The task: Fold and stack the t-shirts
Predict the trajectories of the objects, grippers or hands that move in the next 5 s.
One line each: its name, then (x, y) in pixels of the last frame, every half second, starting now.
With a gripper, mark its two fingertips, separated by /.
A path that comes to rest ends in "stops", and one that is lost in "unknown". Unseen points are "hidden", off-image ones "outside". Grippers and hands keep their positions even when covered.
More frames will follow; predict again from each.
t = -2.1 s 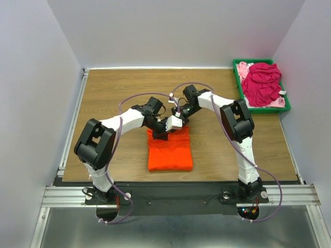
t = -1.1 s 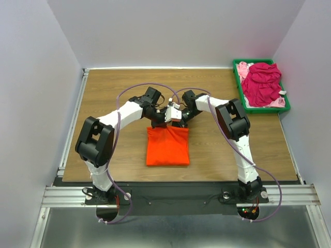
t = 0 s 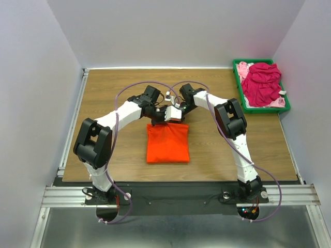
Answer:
folded orange t-shirt: (168, 143) (167, 142) (167, 142) (167, 142) (168, 126) (168, 126) (165, 120) (165, 120) (165, 119) (164, 118) (164, 115)
robot's left gripper: (167, 124)/(167, 124) (166, 124)/(166, 124) (154, 102)/(156, 106) (161, 129)/(162, 129) (154, 113)/(155, 113) (168, 136)/(170, 136) (155, 127)/(157, 126) (158, 136)/(159, 136) (152, 132)/(153, 132) (157, 102)/(158, 102) (141, 97)/(143, 96)
robot's right gripper: (168, 130)/(169, 130) (168, 127)/(169, 126) (182, 99)/(185, 97) (174, 132)/(175, 132) (178, 108)/(181, 109) (173, 133)/(175, 134) (171, 127)/(173, 128) (171, 135)/(173, 136) (174, 126)/(176, 127) (170, 103)/(172, 104) (173, 98)/(177, 100)

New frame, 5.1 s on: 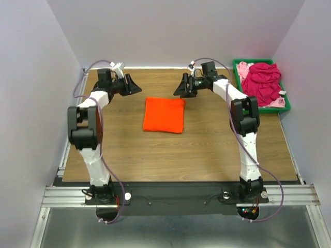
folded orange t-shirt: (164, 115) (159, 111) (154, 108) (130, 100) (111, 92) (103, 88) (103, 88) (103, 88) (106, 85) (108, 82) (108, 80)
robot's left gripper: (138, 90)/(142, 89) (163, 101)/(177, 107) (157, 116)/(168, 119) (121, 101)/(131, 102) (100, 89)/(110, 93) (99, 81)/(111, 87) (95, 92)/(98, 93) (95, 111)/(102, 113) (93, 101)/(103, 103) (95, 96)/(105, 97) (104, 96)/(114, 96)
robot's right gripper: (174, 94)/(180, 97) (198, 83)/(208, 84) (199, 90)/(209, 91) (199, 92)/(210, 93) (200, 95)/(211, 97) stops

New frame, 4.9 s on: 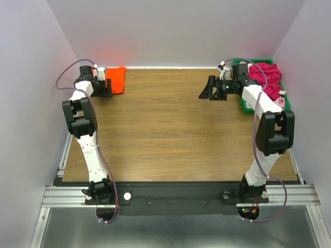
robot's left gripper: (104, 96)/(113, 96) (104, 92)/(114, 92) (103, 94)/(115, 94) (91, 57)/(109, 63) (137, 83)/(137, 83) (133, 84)/(134, 84) (126, 83)/(126, 83) (122, 82)/(123, 82) (118, 81)/(125, 81) (118, 53)/(133, 56) (115, 86)/(130, 90)
robot's right gripper: (199, 97)/(209, 99) (199, 97)/(209, 99) (199, 97)/(209, 99) (202, 92)/(213, 92) (202, 95)/(213, 95) (202, 98)/(213, 99) (202, 98)/(213, 99) (202, 98)/(213, 99) (202, 99)/(213, 100) (202, 99)/(213, 99) (209, 103)/(221, 102)

